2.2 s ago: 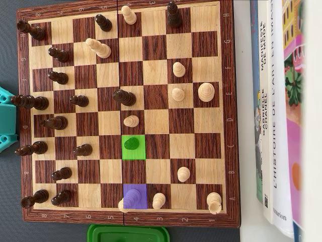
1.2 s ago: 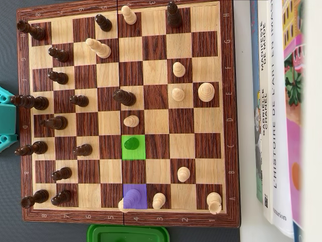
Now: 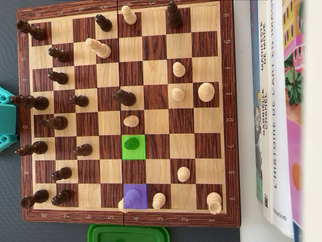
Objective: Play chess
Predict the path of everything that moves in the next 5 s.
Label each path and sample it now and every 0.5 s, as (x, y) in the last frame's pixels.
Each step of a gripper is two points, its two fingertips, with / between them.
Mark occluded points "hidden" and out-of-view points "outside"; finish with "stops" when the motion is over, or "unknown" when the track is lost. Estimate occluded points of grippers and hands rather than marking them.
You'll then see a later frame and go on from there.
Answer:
gripper: outside outside outside outside outside outside outside outside outside outside (26, 142)/(21, 179)

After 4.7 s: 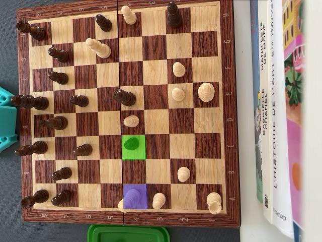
gripper: outside (68, 147)/(64, 174) (64, 147)/(61, 164) (77, 143)/(75, 160) (97, 135)/(96, 150) (115, 132)/(114, 146) (126, 134)/(126, 148) (127, 134)/(126, 148) (129, 134)/(128, 147) stops

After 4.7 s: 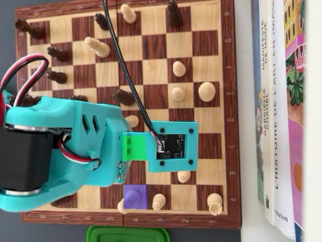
gripper: (130, 134)/(129, 147) (129, 134)/(128, 146) (131, 135)/(130, 147) (130, 138)/(130, 143) (134, 141)/(134, 144) (111, 170)/(110, 174) (63, 220)/(61, 223) outside outside outside outside

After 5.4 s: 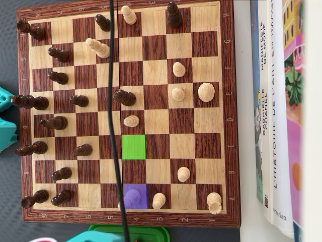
gripper: (123, 240)/outside outside outside (114, 219)/(112, 227) (113, 200)/(110, 213) (122, 198)/(119, 211) (124, 195)/(122, 207) (126, 193)/(124, 205) (129, 196)/(126, 208) (130, 193)/(127, 205) (130, 193)/(128, 200)

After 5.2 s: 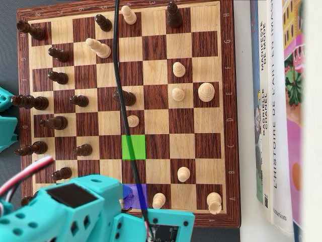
white queen: (129, 199) (129, 199) (125, 187) hidden hidden hidden hidden hidden hidden hidden hidden
gripper: (130, 194)/(128, 199) (130, 194)/(128, 198) (124, 182)/(123, 187) (122, 149)/(122, 153) (120, 141)/(119, 146) (123, 141)/(123, 146) (124, 141)/(123, 146) (124, 141)/(123, 149) (124, 141)/(124, 154) stops

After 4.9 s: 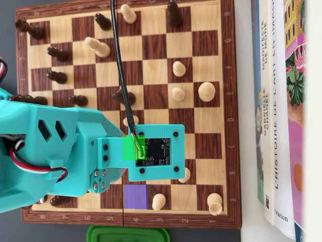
gripper: (124, 140)/(124, 153) (118, 138)/(118, 153) (103, 139)/(101, 155) (72, 134)/(70, 150) (79, 115)/(79, 130) (100, 103)/(101, 118) (107, 100)/(108, 117) (94, 94)/(93, 114) outside outside outside

